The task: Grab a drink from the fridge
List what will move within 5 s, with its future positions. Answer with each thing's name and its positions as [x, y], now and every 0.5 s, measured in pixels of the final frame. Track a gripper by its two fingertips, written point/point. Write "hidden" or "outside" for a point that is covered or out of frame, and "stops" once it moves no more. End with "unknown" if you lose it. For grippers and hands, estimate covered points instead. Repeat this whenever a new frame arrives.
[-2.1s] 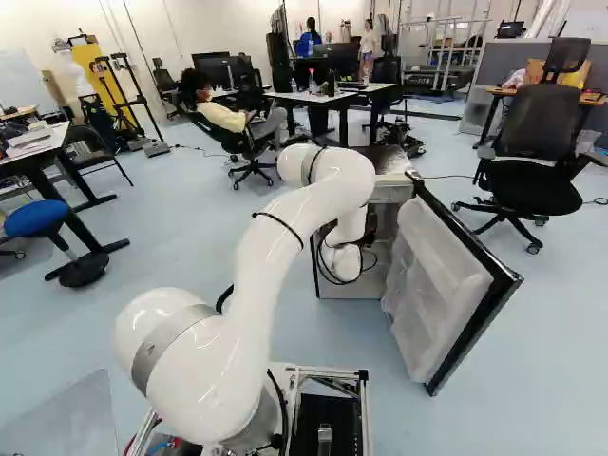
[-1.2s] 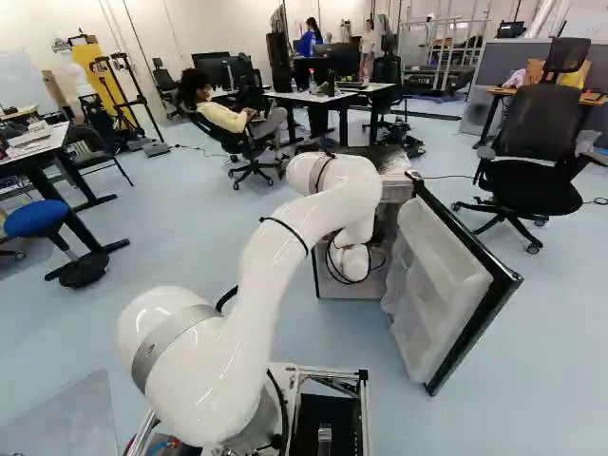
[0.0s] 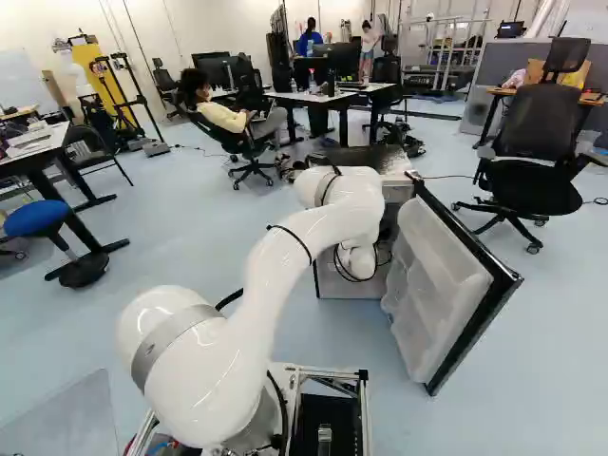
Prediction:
robot gripper: [346, 223]/[385, 223] [345, 222]/[383, 222] [344, 221]/[382, 221] [349, 220]/[376, 220] [356, 220]/[370, 220] stops

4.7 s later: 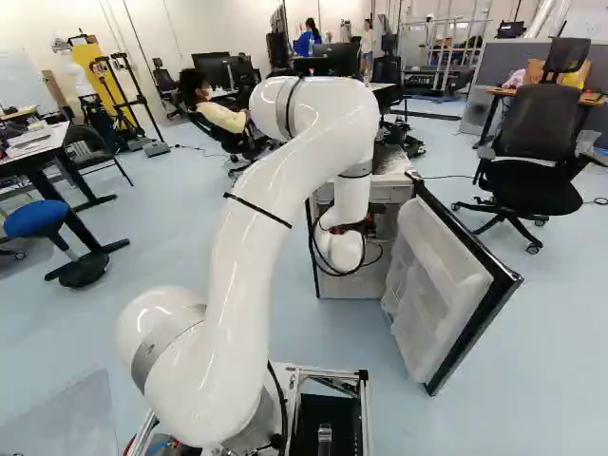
red soda can: [363, 219] [359, 219] [353, 219] [347, 218] [344, 211] [341, 205] [340, 198] [339, 191] [339, 182] [342, 172] [346, 164]
robot gripper: [356, 218]/[371, 218] [351, 219]/[367, 219] [346, 219]/[362, 219] [338, 216]/[356, 216] [335, 210]/[353, 210] [332, 204]/[351, 204] [330, 197]/[349, 197] [330, 190]/[349, 190] [330, 180]/[349, 180] [333, 170]/[351, 170] [337, 162]/[355, 162]

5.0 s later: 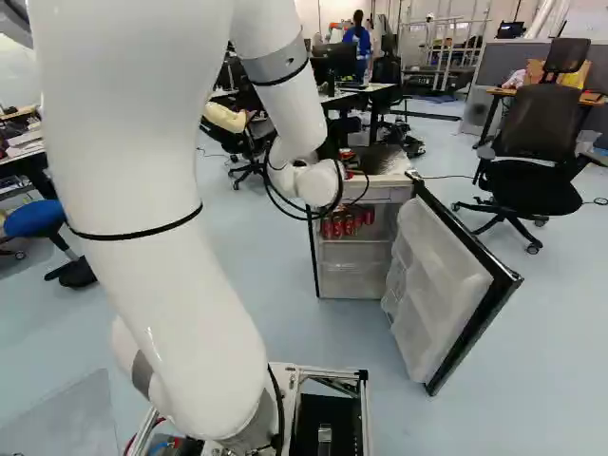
robot gripper: [337, 162]/[355, 162] [340, 160]/[358, 160] [344, 159]/[361, 159] [346, 159]/[363, 159] [340, 159]/[372, 159] [337, 160]/[378, 160] [335, 161]/[382, 161] [337, 162]/[390, 162] [352, 162]/[406, 164] [375, 164]/[427, 171] [398, 168]/[441, 185]

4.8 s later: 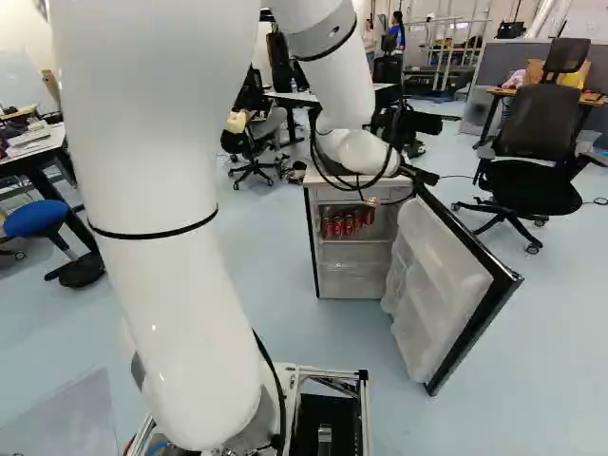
black mini fridge door with white lining: [444, 284] [444, 284] [444, 284] [444, 284] [444, 284] [444, 284] [444, 284] [444, 284] [444, 284] [438, 286] [409, 285]
robot gripper: [389, 166]/[438, 180] [412, 171]/[446, 192] [434, 175]/[455, 203] [455, 180]/[463, 211] [476, 185]/[472, 216] [493, 192]/[485, 224] [505, 200]/[495, 230] [504, 206]/[492, 237] [499, 212]/[484, 241] [495, 218]/[476, 247] [481, 224]/[469, 254]

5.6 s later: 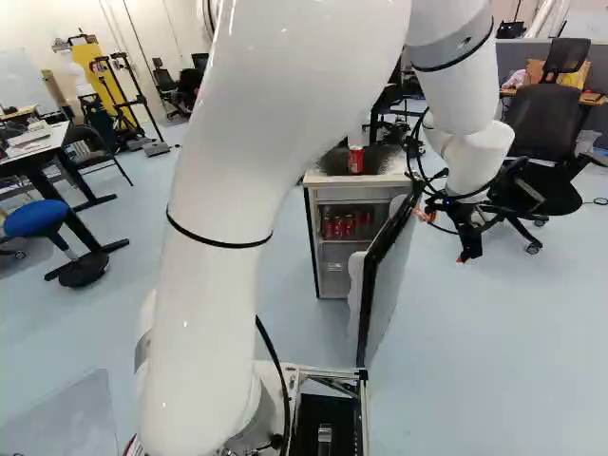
black mini fridge door with white lining: [383, 277] [371, 270] [366, 263] [361, 256] [360, 253] [360, 249] [360, 247] stops
robot gripper: [454, 231]/[459, 261] [429, 237]/[455, 268] [415, 242]/[459, 269] [401, 247]/[463, 270] [391, 249]/[452, 257] [376, 248]/[434, 241] [365, 247]/[419, 233] [358, 247]/[408, 230] [350, 242]/[395, 224] [343, 233]/[385, 213] [340, 227]/[380, 208]

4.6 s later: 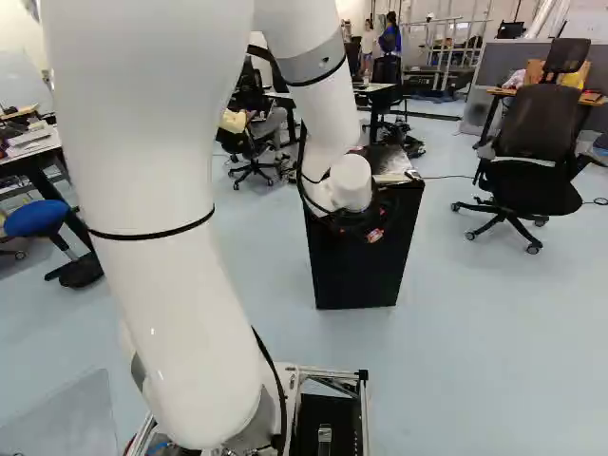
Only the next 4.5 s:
robot gripper: [342, 231]/[383, 211] [340, 227]/[380, 207] [338, 223]/[377, 203] [338, 219]/[375, 200] [339, 217]/[375, 197] [339, 216]/[375, 196] [337, 218]/[375, 198] [330, 220]/[370, 202] [318, 215]/[363, 202] [310, 202]/[360, 194]

